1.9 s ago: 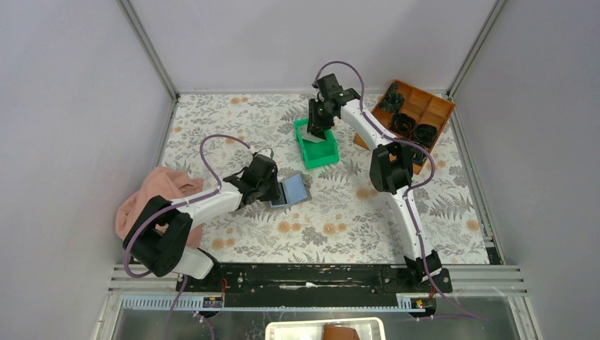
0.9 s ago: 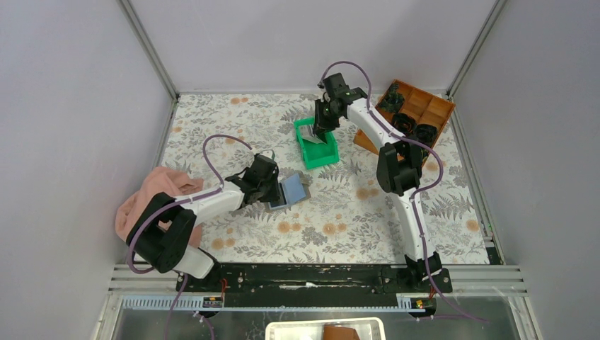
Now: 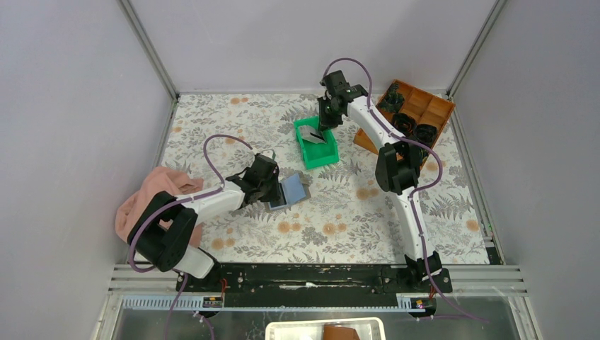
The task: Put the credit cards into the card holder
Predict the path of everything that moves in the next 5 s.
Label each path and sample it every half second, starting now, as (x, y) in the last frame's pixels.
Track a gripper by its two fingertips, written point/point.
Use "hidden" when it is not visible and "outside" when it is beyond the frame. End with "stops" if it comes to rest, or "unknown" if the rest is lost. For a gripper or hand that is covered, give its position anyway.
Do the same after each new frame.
black credit card: (322, 133) (324, 132) (326, 131) (326, 128) (317, 153) (305, 178) (299, 181) (297, 184) (295, 187) (277, 181) (277, 194)
robot's left gripper: (277, 195)/(280, 195) (277, 195)/(281, 195) (276, 183)/(284, 182) (275, 175)/(285, 174) (276, 161)/(289, 162) (291, 167)/(301, 171) (298, 173)/(302, 176) (297, 177)/(297, 177) (293, 179)/(293, 179) (275, 177)/(275, 177) (275, 190)/(275, 190)
robot's right gripper: (320, 129)/(322, 129) (326, 128)/(326, 128) (329, 126)/(329, 126) (329, 118)/(329, 118) (323, 151)/(323, 151) (312, 171)/(312, 171) (307, 173)/(307, 173) (306, 177)/(306, 177) (303, 174)/(306, 175) (303, 169)/(306, 168) (300, 180)/(300, 180)

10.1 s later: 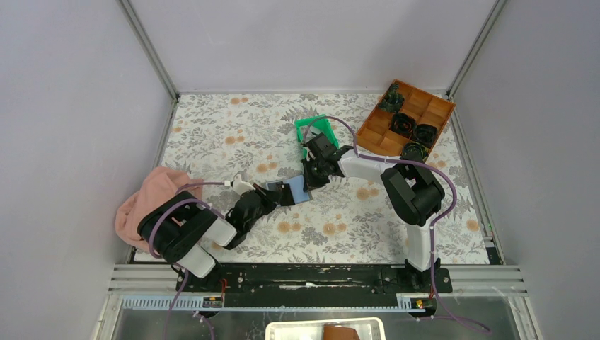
black credit card: (284, 194) (284, 192) (287, 191) (292, 190) (295, 189) stops
robot's left gripper: (280, 192)/(280, 192) (281, 189)/(281, 189) (285, 188)/(285, 188) (288, 188)/(289, 188) (290, 188)/(292, 187) (291, 189)/(292, 188) (288, 192)/(294, 189) (285, 194)/(292, 191) (283, 195)/(284, 195) (287, 191)/(287, 191) (288, 188)/(288, 188)

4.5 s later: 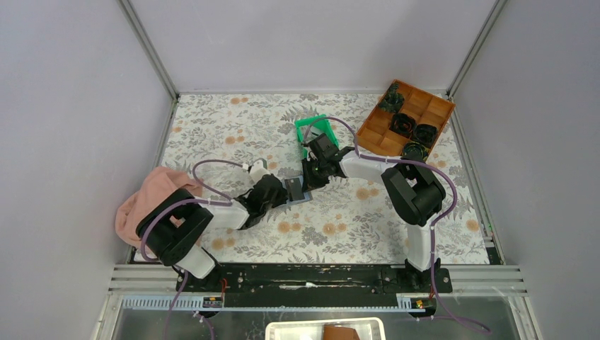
black credit card: (295, 189) (298, 188) (301, 187) (302, 186) (303, 186) stops
robot's right gripper: (303, 190)/(304, 190) (305, 190)/(306, 190) (311, 189)/(312, 189) (312, 189)/(313, 189) (312, 189)/(313, 189) (314, 188)/(315, 188) (320, 188)/(322, 188) stops

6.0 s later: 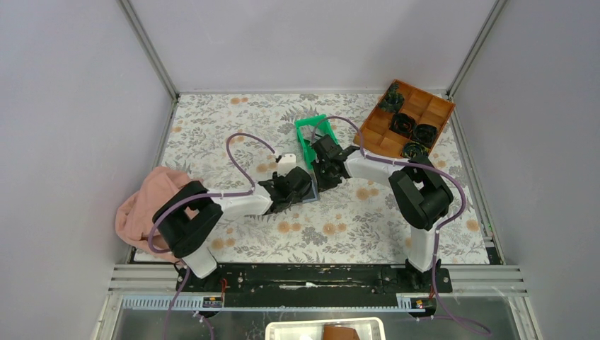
robot's left gripper: (286, 193)/(296, 192) (279, 188)/(294, 187) (260, 189)/(275, 184) stops
robot's right gripper: (319, 190)/(321, 190) (316, 184)/(321, 182) (306, 135)/(315, 133) (316, 129)/(324, 127) (311, 127)/(320, 126) (309, 130)/(318, 129) (307, 131)/(312, 131) (306, 131)/(309, 131) (305, 132)/(308, 132) stops

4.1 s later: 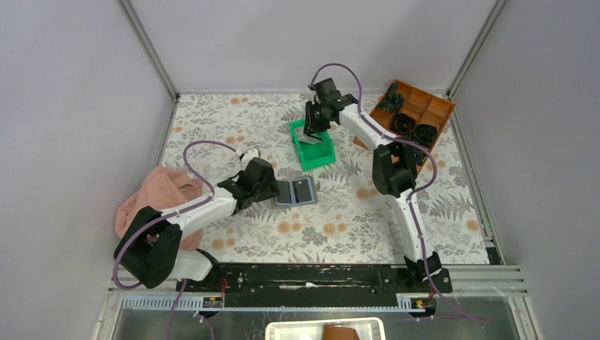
silver credit card: (310, 136) (310, 136) (310, 136) (309, 135) (315, 132) (319, 130) (322, 129) (321, 135) (311, 162) (303, 183) (299, 184)
robot's left gripper: (262, 192)/(277, 188) (262, 192)/(277, 188) (263, 192)/(278, 187) (263, 193)/(278, 188) (263, 193)/(278, 189) (263, 194)/(278, 190) (259, 181)/(276, 177) (257, 166)/(276, 162) (270, 157)/(285, 159) (287, 166)/(294, 171) (290, 174)/(293, 177)
robot's right gripper: (304, 132)/(308, 132) (304, 133)/(307, 133) (300, 131)/(303, 131) (307, 133)/(308, 133) (312, 130)/(312, 130) (317, 127)/(317, 127) (322, 127)/(322, 127) (329, 118)/(329, 118) (319, 155)/(319, 155) (312, 174)/(312, 174) (307, 171)/(307, 171)

